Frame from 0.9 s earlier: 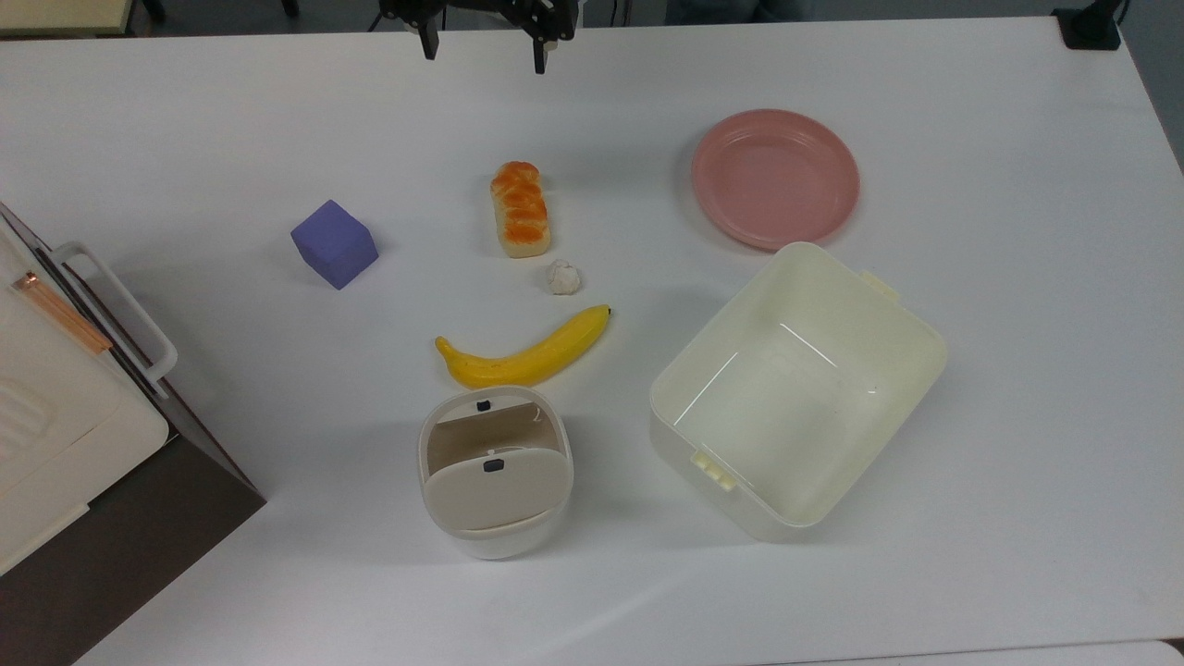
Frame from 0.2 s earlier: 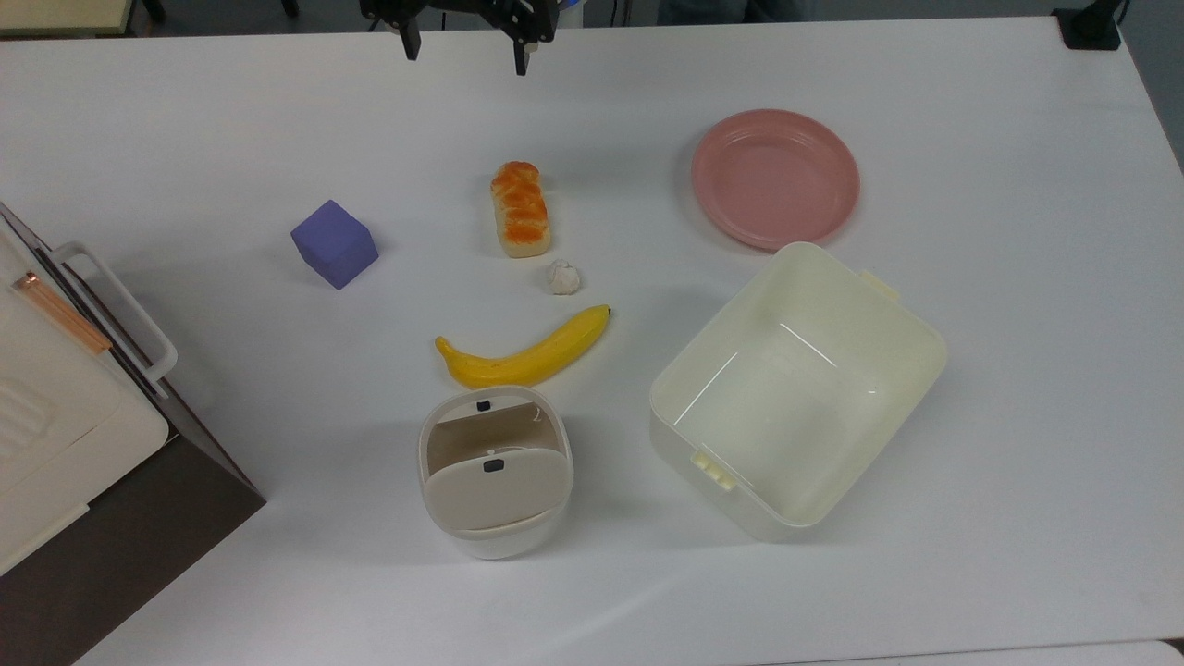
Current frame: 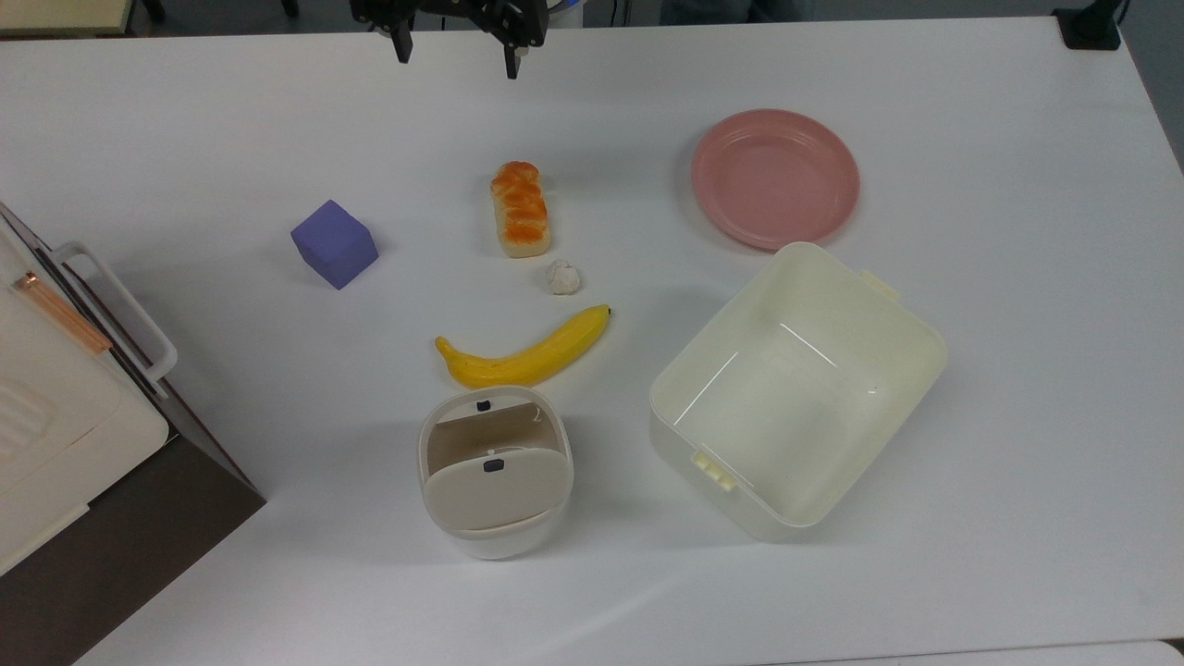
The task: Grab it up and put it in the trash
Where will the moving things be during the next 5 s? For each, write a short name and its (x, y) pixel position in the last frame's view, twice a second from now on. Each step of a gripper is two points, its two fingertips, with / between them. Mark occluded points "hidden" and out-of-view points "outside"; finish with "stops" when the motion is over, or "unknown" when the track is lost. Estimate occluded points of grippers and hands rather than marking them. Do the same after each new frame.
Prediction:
white crumpled paper ball: (562, 278) (562, 278) (562, 278) (562, 278) (562, 278) (558, 279) (532, 285) (504, 307) (481, 365) (477, 394) hidden
gripper: (411, 57)/(509, 71) (414, 71)/(513, 78) (448, 124)/(541, 123) (490, 217)/(573, 214) (514, 254)/(587, 248) (548, 277)/(610, 269) (547, 284)/(569, 283) (489, 299)/(520, 298) (466, 372)/(500, 374) (460, 405)/(500, 408) (448, 417)/(513, 422)

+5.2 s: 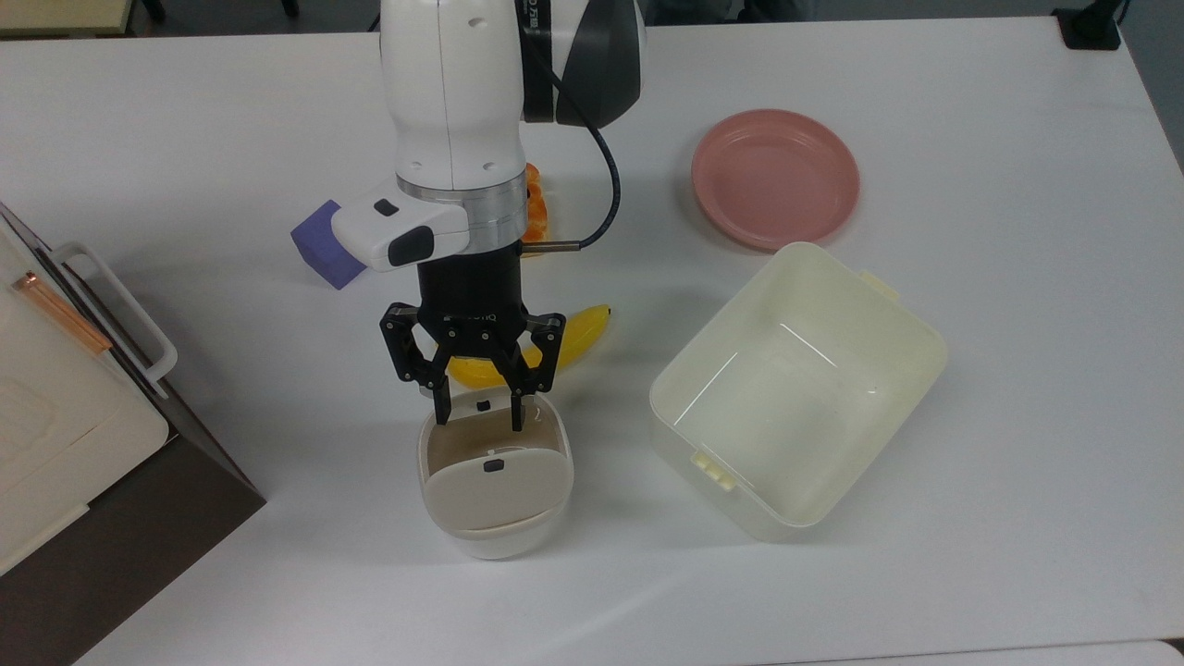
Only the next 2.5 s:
gripper: (446, 416)/(515, 422) (435, 364)/(529, 373) (428, 225)/(528, 235) (403, 110)/(503, 125) (406, 99)/(505, 113) (416, 68)/(512, 79)

